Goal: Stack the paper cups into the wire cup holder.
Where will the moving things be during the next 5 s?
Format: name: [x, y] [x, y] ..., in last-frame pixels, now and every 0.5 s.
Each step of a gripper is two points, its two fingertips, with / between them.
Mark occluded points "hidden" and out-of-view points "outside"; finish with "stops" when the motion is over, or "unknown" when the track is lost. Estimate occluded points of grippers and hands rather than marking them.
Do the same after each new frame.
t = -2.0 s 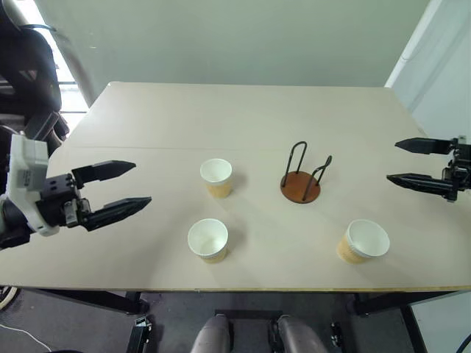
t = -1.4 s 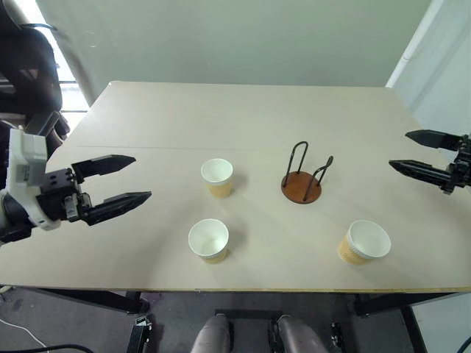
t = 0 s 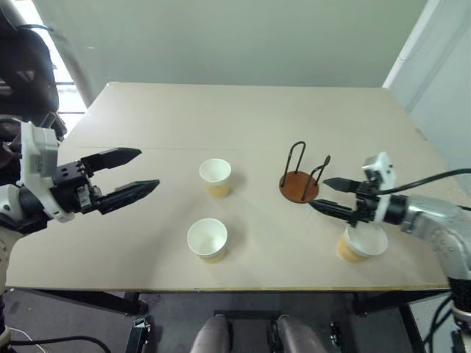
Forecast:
wire cup holder with wooden base: [302, 179] [302, 179] [296, 197] [287, 221] [277, 241] [273, 238] stops
left gripper: [142, 152]/[160, 181] [138, 155]/[158, 188] [140, 161]/[158, 195] [143, 167]/[159, 201] [149, 177]/[162, 213] [149, 176]/[164, 210] [166, 180]/[174, 219] [191, 190]/[188, 237] stops
right gripper: [322, 181]/[308, 202] [314, 182]/[297, 201] [300, 199]/[289, 213] [285, 221]/[282, 228] [274, 244]/[276, 249] [273, 239]/[279, 258] [305, 218]/[317, 261] [351, 210]/[360, 254] [355, 237]/[361, 280] [351, 241]/[356, 277] [351, 244]/[351, 264]

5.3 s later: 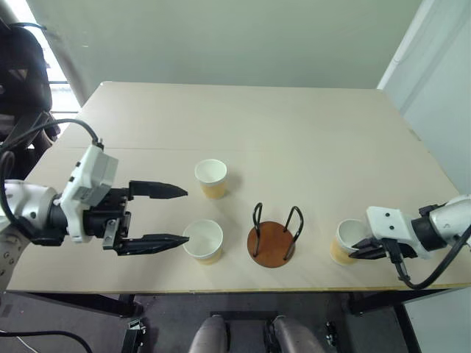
white and tan paper cup: [353, 242] [317, 169] [285, 190] [281, 206] [272, 222] [271, 228] [272, 229] [273, 229] [275, 229] [277, 228] [281, 230]
white and tan paper cup: [203, 242] [199, 242] [198, 242] [198, 242] [198, 242] [198, 243] [198, 244] [195, 244] [194, 244] [201, 236] [227, 166]
left gripper: [188, 193]/[190, 238] [187, 196]/[188, 242] [186, 200]/[186, 247] [185, 204]/[186, 252] [183, 204]/[184, 252] [188, 226]/[178, 274] [196, 243]/[178, 288] [197, 249]/[181, 285] [193, 252]/[187, 272] [195, 238]/[200, 250] [215, 168]/[223, 185]
right gripper: [352, 246]/[349, 256] [326, 173]/[318, 186] [295, 195]/[291, 208] [288, 212]/[286, 224] [277, 207]/[293, 236] [333, 191]/[347, 230] [369, 186]/[375, 230] [375, 193]/[382, 244] [376, 196]/[382, 249] [385, 186]/[386, 238] [396, 181]/[405, 252]

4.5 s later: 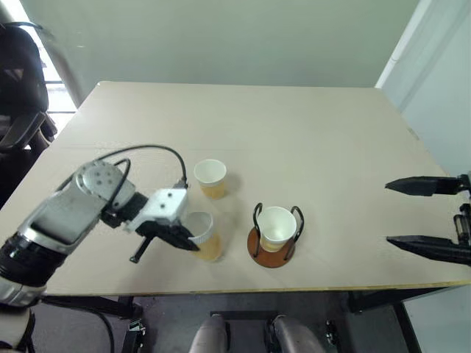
wire cup holder with wooden base: [273, 238] [277, 240] [280, 240] [281, 240] [282, 240] [282, 240] [285, 239] stops
white and tan paper cup: [277, 228] [281, 230] [283, 232] [286, 232] [287, 232] stops
white and tan paper cup: [201, 236] [227, 166] [284, 181] [285, 199] [285, 210] [288, 226] [291, 225] stops
white and tan paper cup: [211, 179] [214, 179] [217, 179] [219, 179] [220, 179] [220, 179] [225, 178] [225, 180] [226, 179] [258, 181] [298, 185]
left gripper: [195, 238]/[200, 250] [215, 168]/[223, 185] [269, 182]/[273, 201] [274, 201]/[274, 216] [276, 213]/[274, 225] [293, 212]/[268, 231] [244, 161]/[229, 190] [236, 167]/[224, 196] [231, 178]/[228, 191] [254, 182]/[255, 196] [286, 186]/[288, 204]
right gripper: [385, 186]/[386, 238] [396, 181]/[405, 252] [410, 176]/[403, 240] [408, 177]/[398, 241] [408, 178]/[394, 241] [408, 177]/[394, 240] [402, 171]/[391, 230] [399, 172]/[389, 230] [399, 172]/[389, 231] [410, 180]/[400, 238] [424, 190]/[414, 246]

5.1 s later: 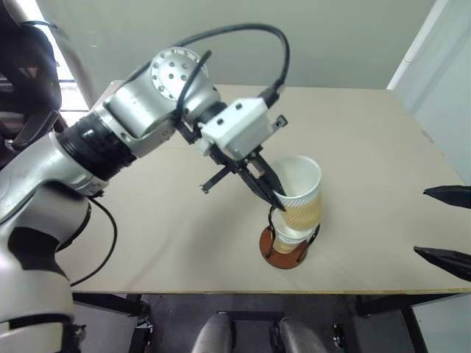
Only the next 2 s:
wire cup holder with wooden base: [286, 239] [286, 239] [282, 239] [279, 238] [275, 239]
white and tan paper cup: [290, 231] [290, 231] [287, 230] [283, 229] [279, 229]
white and tan paper cup: [292, 225] [292, 225] [288, 224] [285, 224] [280, 224]
white and tan paper cup: [297, 193] [291, 196] [288, 205] [285, 213] [281, 218]
left gripper: [286, 196]/[286, 211] [283, 201]/[280, 212] [276, 175]/[270, 197] [270, 148]/[259, 182] [222, 140]/[219, 176]
right gripper: [423, 192]/[414, 248] [425, 193]/[411, 248] [420, 189]/[407, 241] [415, 186]/[403, 234] [414, 179]/[403, 223]

